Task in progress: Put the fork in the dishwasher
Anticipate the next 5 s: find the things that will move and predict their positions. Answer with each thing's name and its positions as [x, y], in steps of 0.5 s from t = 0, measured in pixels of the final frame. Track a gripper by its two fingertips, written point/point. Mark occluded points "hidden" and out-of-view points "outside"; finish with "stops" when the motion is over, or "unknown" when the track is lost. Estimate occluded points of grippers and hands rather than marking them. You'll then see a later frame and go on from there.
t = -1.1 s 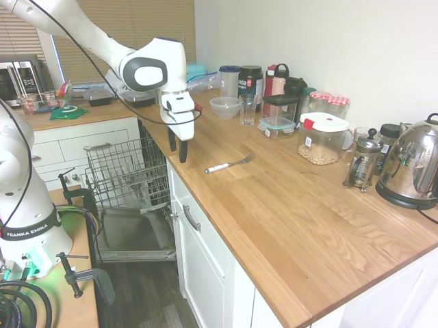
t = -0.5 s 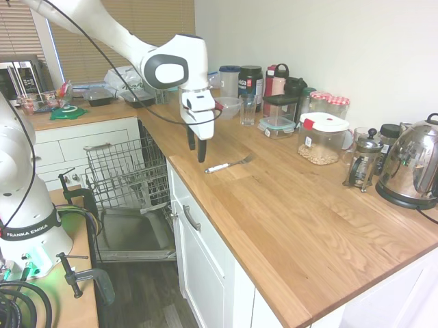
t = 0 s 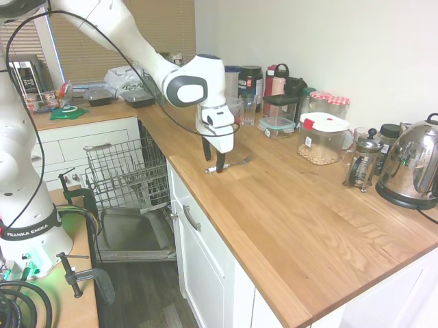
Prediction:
fork with white handle: [229, 165] [228, 165] [227, 164] [227, 163] [220, 147] [190, 103] [161, 112] [133, 125] [131, 149] [131, 164] [134, 175]
gripper: [223, 167]/[212, 157] [224, 170]/[215, 161] [221, 167]/[216, 162] [219, 164]/[218, 163] [217, 148]/[216, 148] [188, 104]/[188, 104] [152, 100]/[152, 100] [125, 128]/[125, 128] [122, 151]/[122, 152] [123, 169]/[123, 169] [125, 167]/[125, 167]

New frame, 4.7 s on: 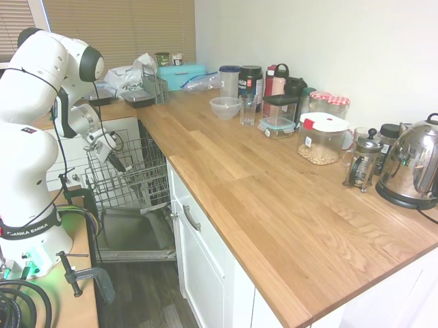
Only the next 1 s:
fork with white handle: [131, 167] [138, 182] [139, 185]
gripper: [124, 167]/[124, 167] [125, 163]/[124, 165] [117, 145]/[115, 147]

